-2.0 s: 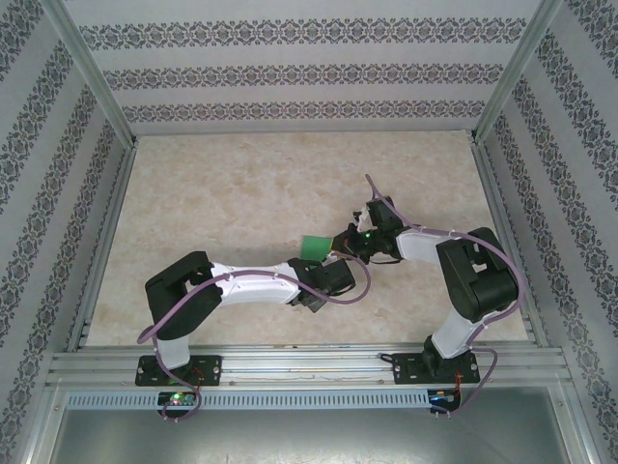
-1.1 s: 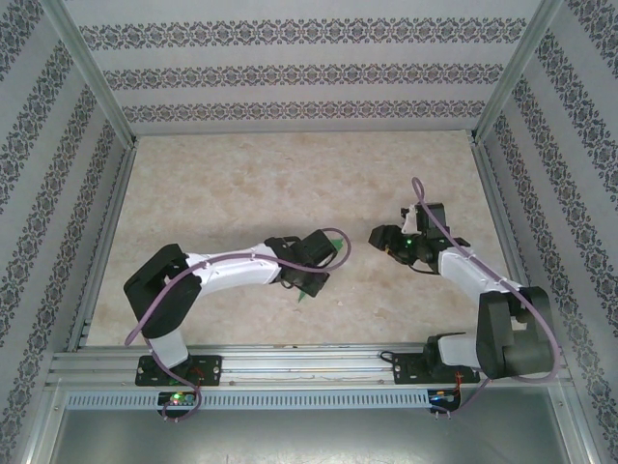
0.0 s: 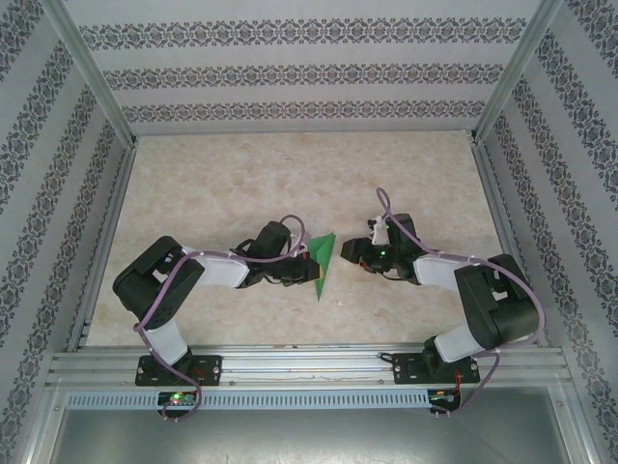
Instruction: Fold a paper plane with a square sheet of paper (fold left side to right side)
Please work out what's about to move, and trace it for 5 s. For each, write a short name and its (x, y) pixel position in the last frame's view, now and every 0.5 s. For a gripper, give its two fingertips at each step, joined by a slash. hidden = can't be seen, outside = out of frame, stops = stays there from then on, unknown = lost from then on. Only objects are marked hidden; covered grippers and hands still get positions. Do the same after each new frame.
robot's left gripper: (322, 276)/(322, 275) (323, 274)/(323, 274) (323, 273)/(324, 273) (323, 273)/(324, 273) (323, 274)/(324, 273) (313, 273)/(318, 269) (314, 266)/(320, 261) (315, 264)/(316, 264) stops
robot's right gripper: (339, 253)/(348, 258) (331, 250)/(339, 256) (327, 250)/(335, 255) (324, 249)/(332, 254) stops

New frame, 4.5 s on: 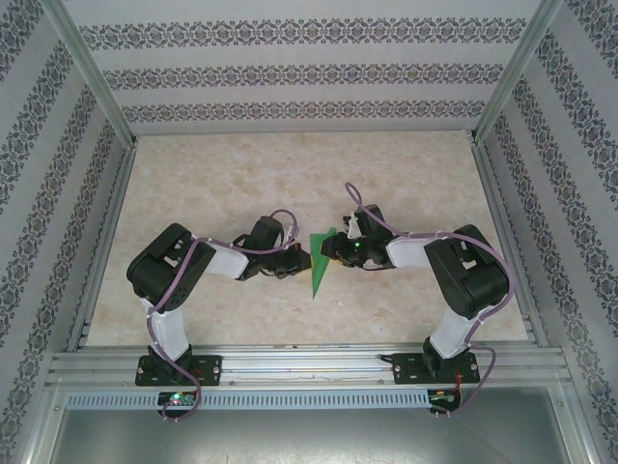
robot's left gripper: (313, 265)/(313, 265) (313, 266)/(313, 265) (313, 266)/(313, 266) (313, 266)/(313, 266) (313, 266)/(313, 266) (313, 266)/(313, 266) (313, 266)/(313, 266) (313, 266)/(313, 266) (313, 266)/(313, 266) (300, 254)/(304, 252) (330, 266)/(331, 266)

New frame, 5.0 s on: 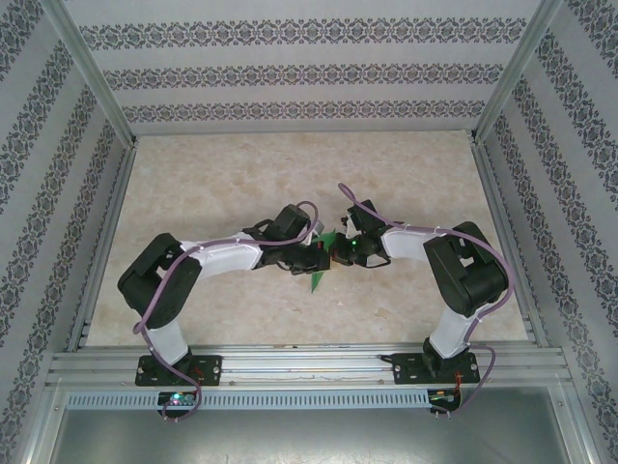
robot's left gripper: (330, 268)/(330, 267) (325, 272)/(325, 271) (321, 274)/(321, 274) (319, 277)/(320, 276) (321, 276)/(321, 276) (320, 276)/(321, 276) (321, 275)/(321, 275) (322, 272)/(322, 272) stops
robot's right gripper: (330, 259)/(330, 259) (330, 259)/(330, 259) (330, 259)/(330, 259) (329, 259)/(329, 259) (330, 242)/(330, 242) (325, 257)/(325, 257) (326, 257)/(326, 257) (330, 252)/(330, 252) (337, 244)/(337, 244) (343, 235)/(344, 235) (359, 222)/(359, 222)

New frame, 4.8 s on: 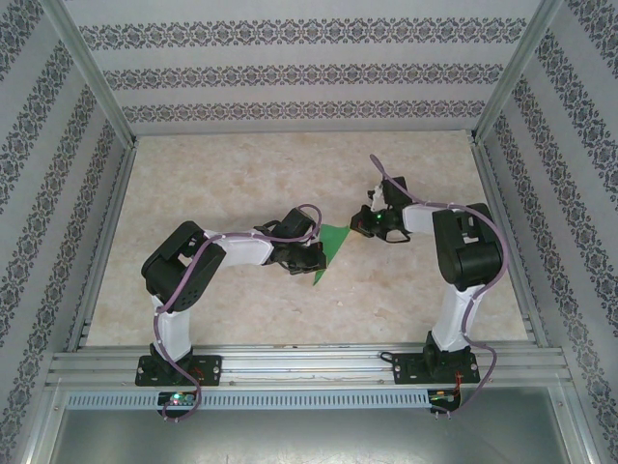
robot's left gripper: (323, 269)/(323, 269) (323, 269)/(323, 269) (323, 269)/(323, 269) (319, 270)/(320, 270) (325, 271)/(326, 271) (325, 277)/(326, 277) (323, 281)/(324, 280) (322, 282)/(322, 282) (321, 282)/(321, 282) (317, 287)/(317, 286) (308, 292)/(308, 292)
robot's right gripper: (352, 227)/(352, 227) (354, 218)/(355, 218) (328, 249)/(328, 249) (327, 254)/(328, 254) stops

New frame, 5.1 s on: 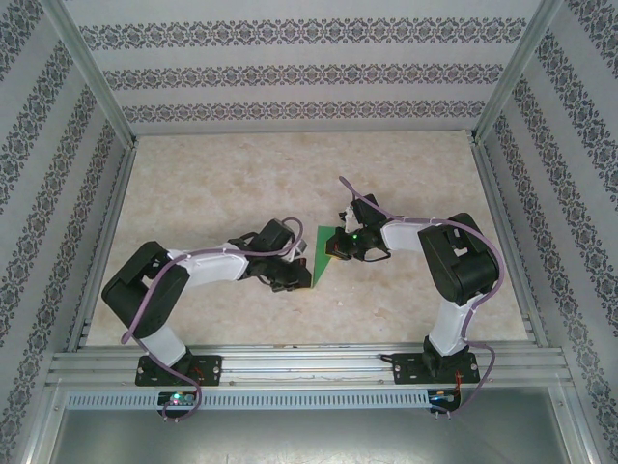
robot's left gripper: (311, 287)/(311, 287) (318, 276)/(318, 276) (317, 276)/(318, 276) (318, 276)/(318, 276) (324, 264)/(324, 264) (327, 267)/(327, 267) (324, 271)/(325, 271) (317, 281)/(317, 281) (306, 295)/(306, 295) (291, 261)/(298, 263) (250, 247)/(273, 251)
robot's right gripper: (327, 254)/(327, 254) (326, 254)/(327, 255) (326, 251)/(326, 251) (330, 246)/(331, 246) (330, 246)/(331, 246) (330, 246)/(331, 246) (331, 246)/(331, 246) (331, 247)/(331, 247) (332, 247)/(332, 247) (333, 228)/(348, 232) (327, 239)/(349, 242)

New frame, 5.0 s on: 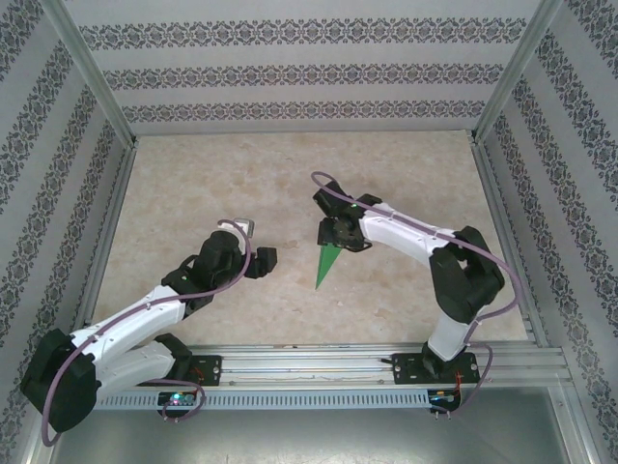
green paper sheet: (330, 250) (330, 250) (329, 252) (326, 241) (313, 248) (300, 256) (301, 260) stops
robot's left gripper: (250, 247)/(273, 251) (243, 249)/(269, 253) (242, 248)/(268, 252) (237, 241)/(265, 244) (229, 237)/(256, 233) (231, 241)/(255, 236) (231, 242)/(254, 236) (236, 247)/(259, 240) (233, 246)/(255, 238) stops
robot's right gripper: (327, 239)/(349, 242) (325, 243)/(341, 245) (331, 247)/(334, 248) (338, 233)/(338, 234) (332, 233)/(332, 233) (306, 249)/(307, 249) (311, 254)/(315, 256) (318, 252)/(328, 253) (311, 258)/(326, 258) (302, 266)/(319, 265) (301, 269)/(313, 268)

